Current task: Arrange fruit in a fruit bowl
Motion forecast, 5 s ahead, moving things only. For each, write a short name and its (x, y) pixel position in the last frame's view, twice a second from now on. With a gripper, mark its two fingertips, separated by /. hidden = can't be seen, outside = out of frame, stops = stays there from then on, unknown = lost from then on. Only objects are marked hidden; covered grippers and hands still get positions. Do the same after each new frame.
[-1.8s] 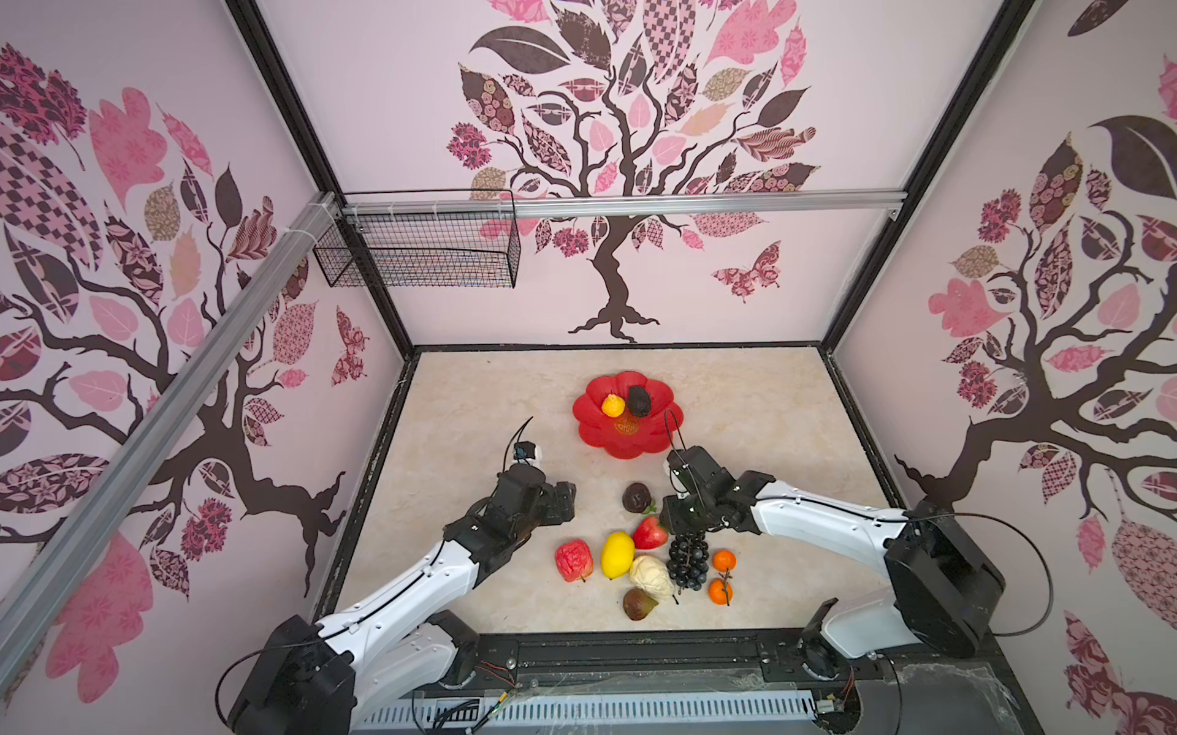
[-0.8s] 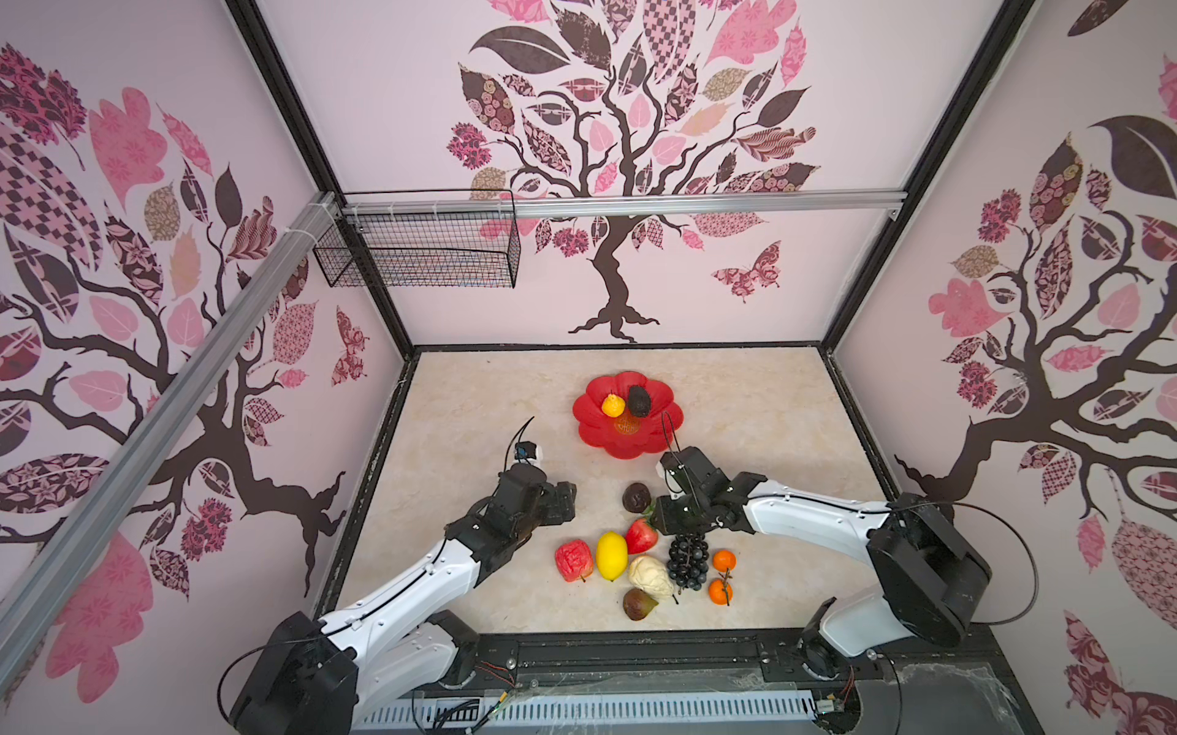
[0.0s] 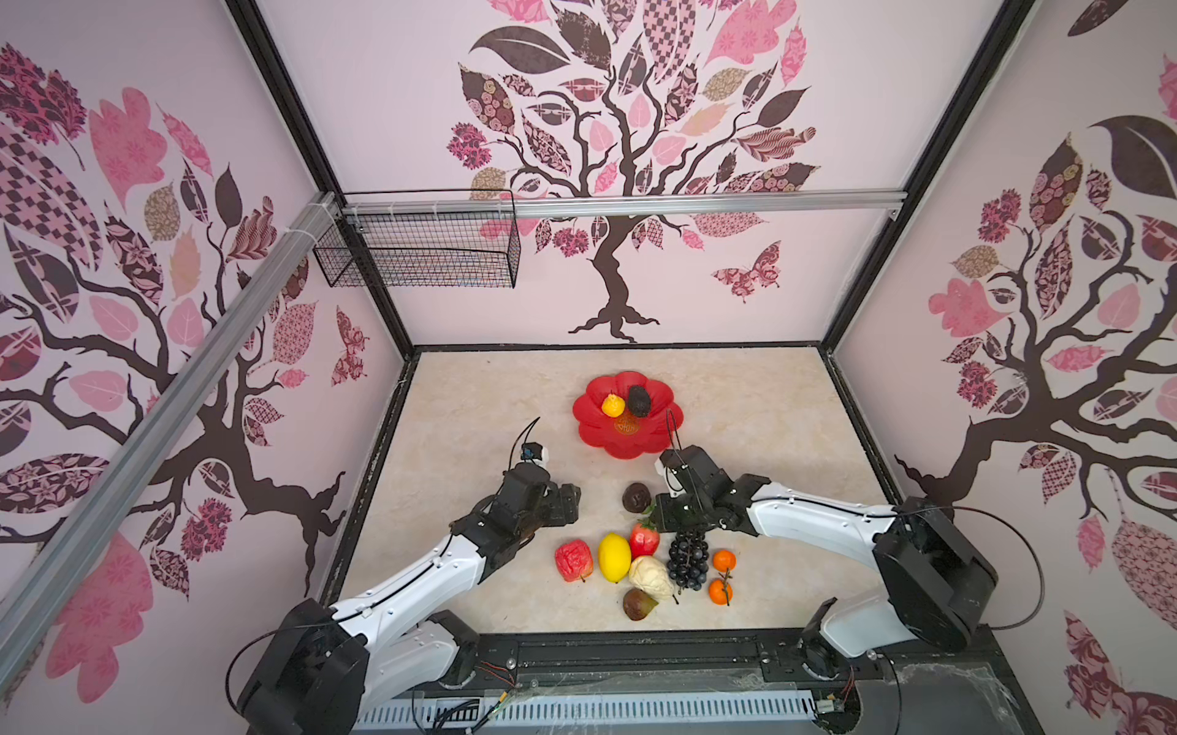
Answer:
red strawberry: (644, 538) (649, 535) (655, 526) (659, 527) (660, 529) (662, 527) (664, 521) (664, 507) stops
robot's left gripper: (545, 492)/(578, 490) (551, 495)/(583, 494) (596, 512)/(626, 523) (634, 517)/(656, 527) (650, 520)/(671, 530) (651, 518)/(673, 528) (651, 514)/(670, 523) (654, 504)/(672, 516) stops
robot's right gripper: (652, 518)/(653, 518) (654, 510)/(656, 510) (659, 504)/(660, 504) (668, 510)/(670, 510) (671, 510)/(673, 510) (669, 509)/(670, 509) (668, 505)/(679, 505) (676, 486)/(689, 486) (671, 488)/(680, 488) stops

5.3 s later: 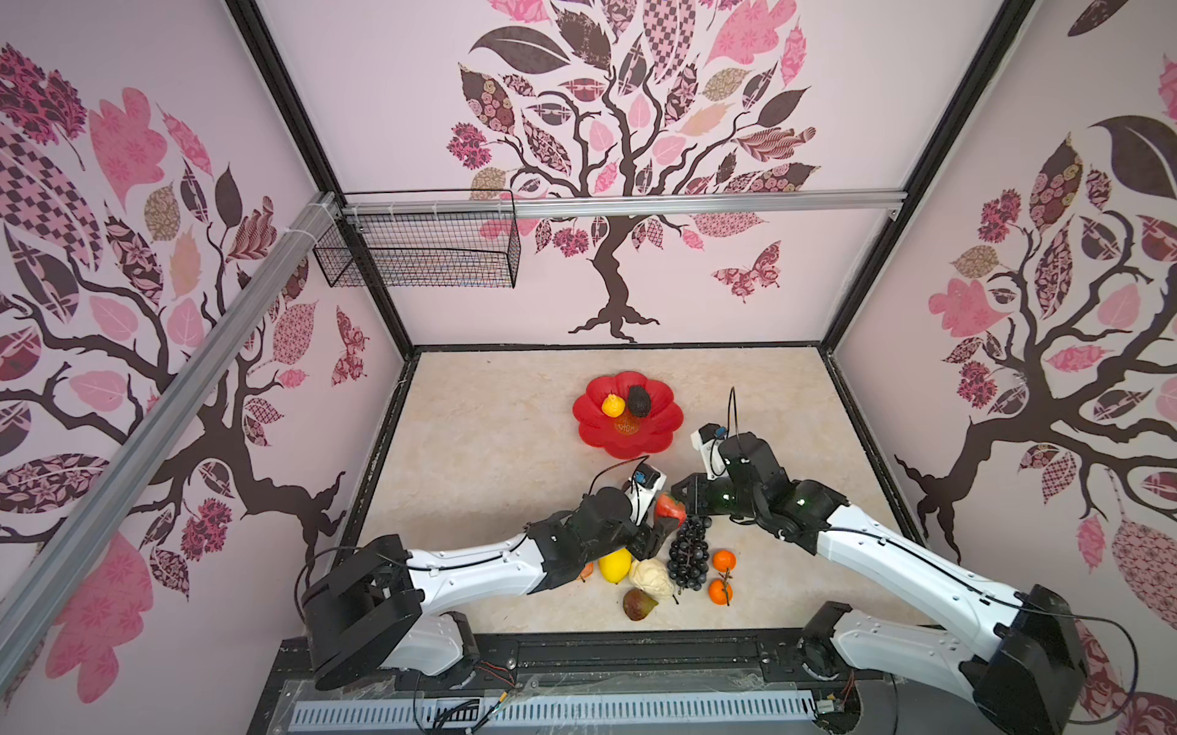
red strawberry: (671, 507) (664, 456) (657, 415) (657, 413) (657, 412) (657, 412) (657, 412) (655, 416) stops
robot's left gripper: (652, 500)/(676, 520) (551, 467)/(593, 479) (523, 481)/(568, 489) (524, 481)/(569, 490) (526, 483)/(571, 492) (527, 483)/(571, 492) (527, 483)/(571, 492) (531, 485)/(575, 495) (576, 489)/(616, 505) (614, 487)/(653, 501) (620, 487)/(654, 497)
robot's right gripper: (671, 491)/(674, 491) (666, 435)/(669, 434) (657, 394)/(660, 394) (655, 392)/(657, 392) (659, 396)/(661, 396) (656, 385)/(658, 385) (654, 382)/(663, 383) (651, 392)/(673, 394) (678, 428)/(707, 428) (701, 475)/(733, 478) (702, 487)/(733, 490)

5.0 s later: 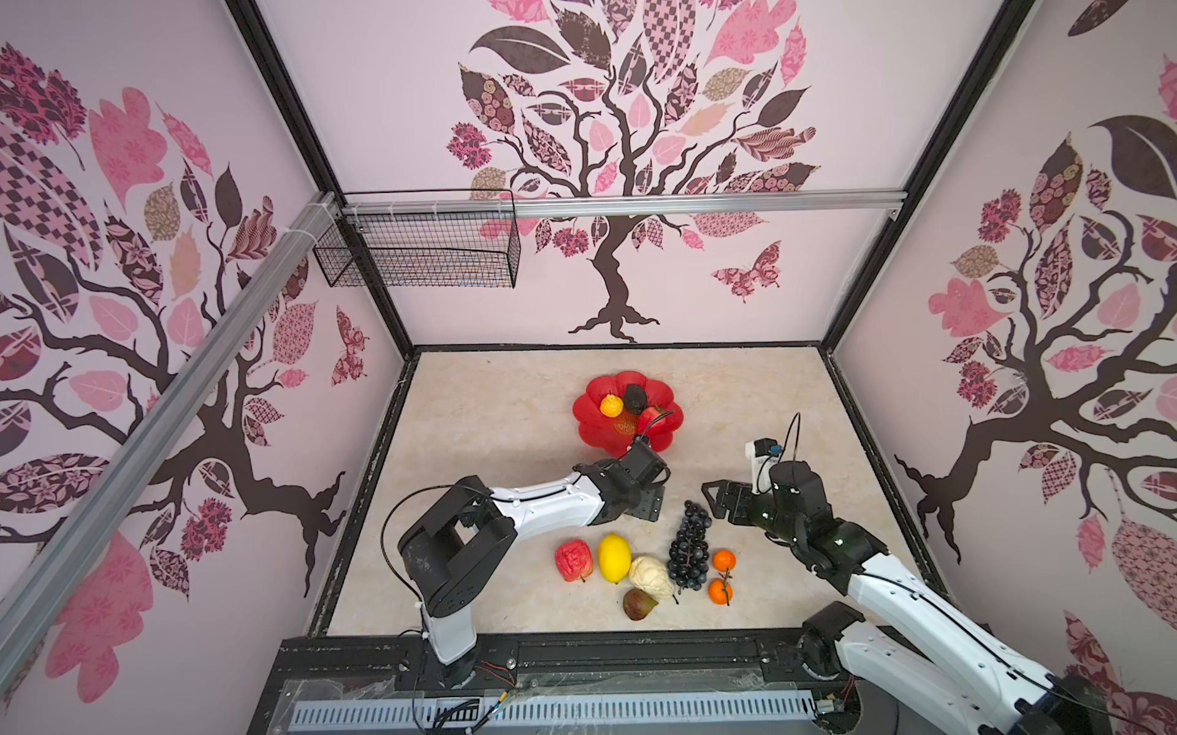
dark mangosteen with green top: hidden hidden hidden (640, 487) (640, 492) (644, 494) (644, 494) (645, 490) (651, 469) (644, 435) (628, 421)
robot's left gripper: (620, 487)/(655, 497) (620, 490)/(648, 498) (626, 484)/(651, 490) (626, 485)/(650, 489) (630, 492)/(652, 496) (635, 496)/(656, 501) (636, 497)/(658, 502) (631, 495)/(659, 502) (597, 480)/(632, 489) (506, 478)/(551, 480) (503, 482)/(548, 484)
robot's right gripper: (702, 487)/(733, 490) (701, 487)/(732, 491) (696, 490)/(726, 494) (672, 497)/(693, 495) (659, 503)/(671, 501) (659, 504)/(666, 503) (661, 501)/(665, 500) (662, 499)/(665, 499) (669, 487)/(672, 486) (656, 431)/(660, 430) (636, 414)/(640, 413)

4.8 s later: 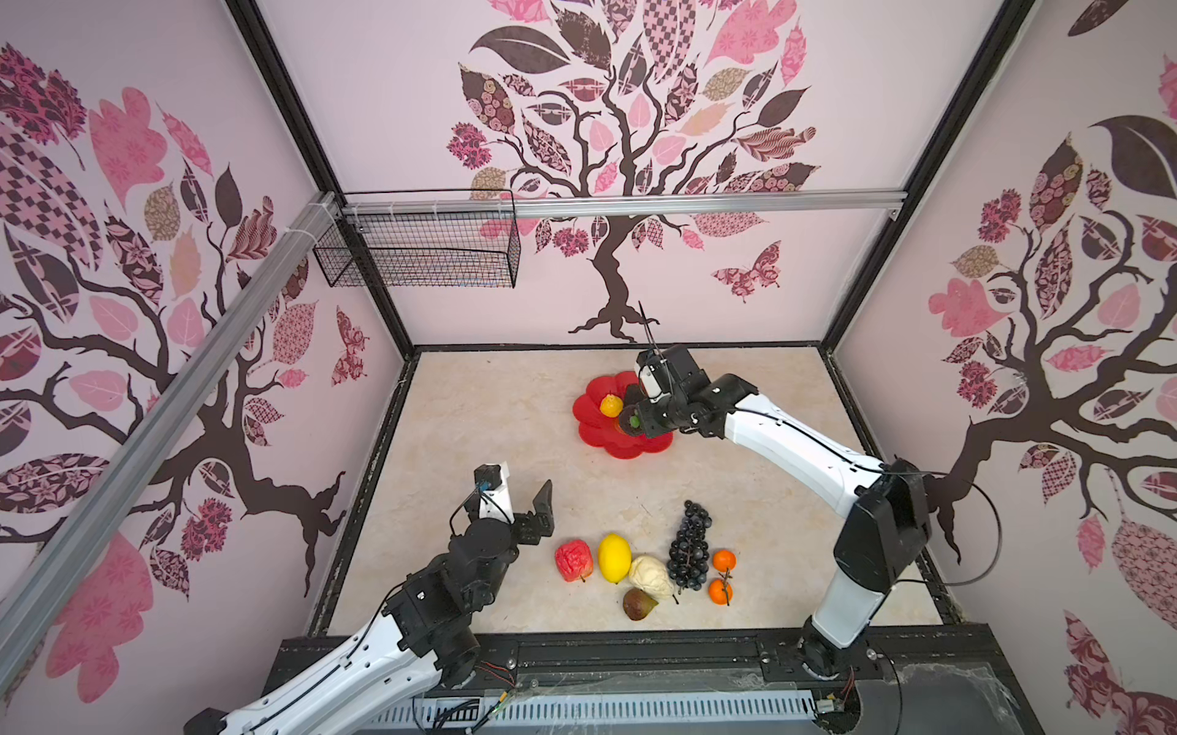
robot's left gripper: (504, 481)/(549, 483) (499, 482)/(545, 484) (495, 482)/(542, 483) (495, 482)/(543, 483) (496, 483)/(544, 484) (496, 483)/(544, 484) (497, 483)/(544, 484) (498, 483)/(546, 485) (499, 484)/(547, 486) (503, 484)/(551, 487) (522, 491)/(568, 498)
robot's right gripper: (642, 418)/(646, 416) (632, 415)/(636, 414) (633, 422)/(636, 420) (638, 423)/(642, 421) (636, 415)/(639, 413) (634, 418)/(642, 413) (628, 420)/(643, 412) (626, 420)/(644, 411) (626, 419)/(645, 409) (623, 412)/(645, 402) (643, 442)/(671, 433)

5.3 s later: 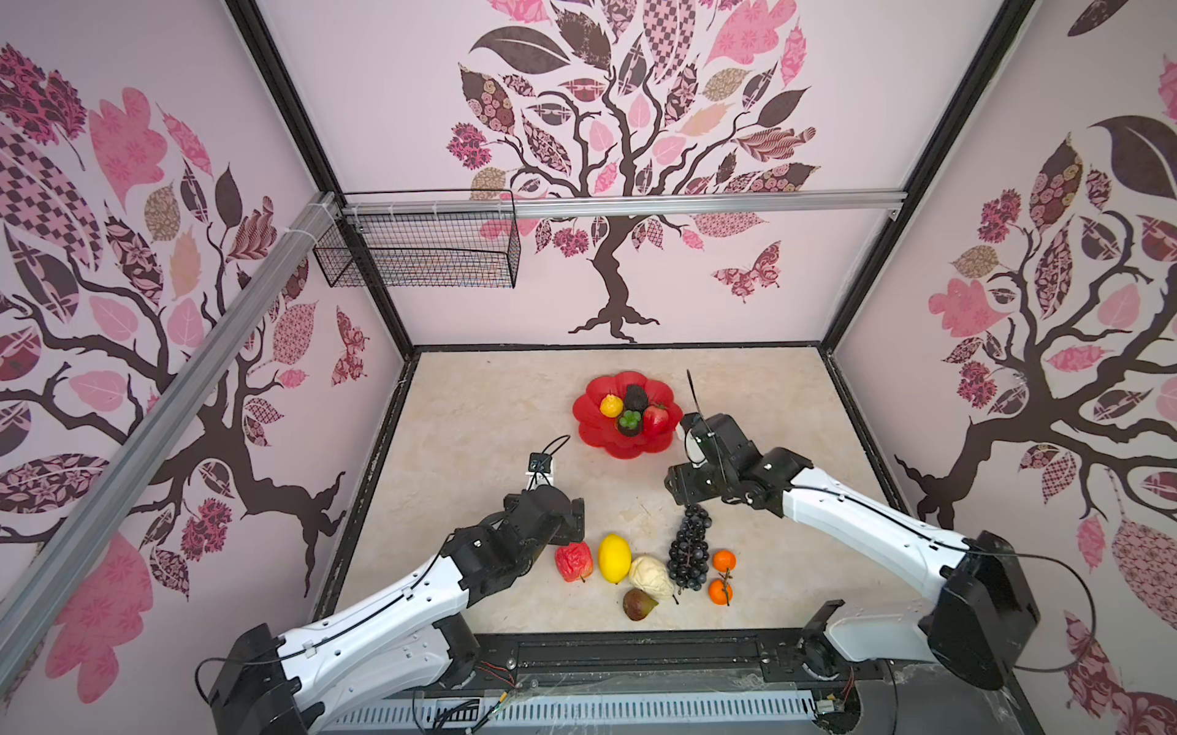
red apple: (574, 560) (574, 560) (572, 561) (569, 564) (568, 564) (569, 533) (572, 499) (579, 498) (586, 503) (590, 498) (599, 485)
robot's left gripper: (535, 496)/(581, 501) (544, 528)/(587, 533) (548, 542)/(589, 541) (544, 555)/(584, 549) (551, 556)/(581, 549) (543, 514)/(566, 497) (564, 500)/(573, 476) (572, 501)/(578, 476) (579, 508)/(586, 484) (580, 508)/(587, 483) (562, 512)/(576, 477)
robot's right gripper: (664, 484)/(693, 476) (661, 492)/(688, 486) (660, 499)/(686, 493) (658, 501)/(685, 496) (655, 502)/(683, 496) (639, 509)/(665, 504) (601, 513)/(618, 506) (596, 516)/(605, 512) (594, 513)/(599, 511) (596, 512)/(599, 511) (600, 496)/(602, 495)

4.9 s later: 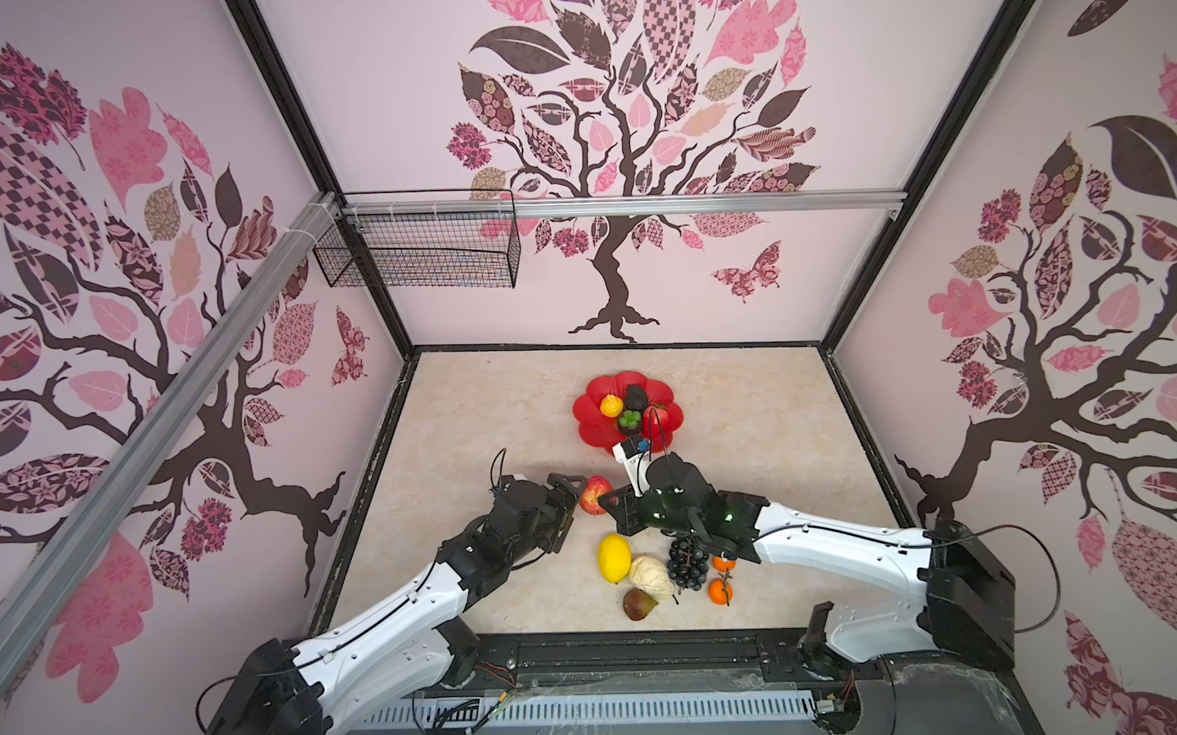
red apple: (594, 494) (620, 447) (607, 413) (603, 404) (603, 408) (603, 411) stops
robot's left gripper: (571, 514)/(585, 479) (513, 504)/(542, 476) (498, 500)/(539, 489) (499, 501)/(541, 496) (498, 499)/(541, 494) (497, 499)/(539, 493) (497, 499)/(540, 494) (499, 499)/(542, 494) (508, 501)/(550, 497) (526, 519)/(567, 513) (571, 538)/(616, 541)
robot's right gripper: (599, 501)/(601, 500) (619, 454)/(621, 453) (607, 415)/(609, 414) (597, 409)/(599, 408) (598, 421)/(600, 420) (598, 418)/(601, 417) (593, 414)/(604, 410) (591, 415)/(611, 407) (622, 431)/(647, 421) (673, 488)/(707, 480) (681, 503)/(714, 501)

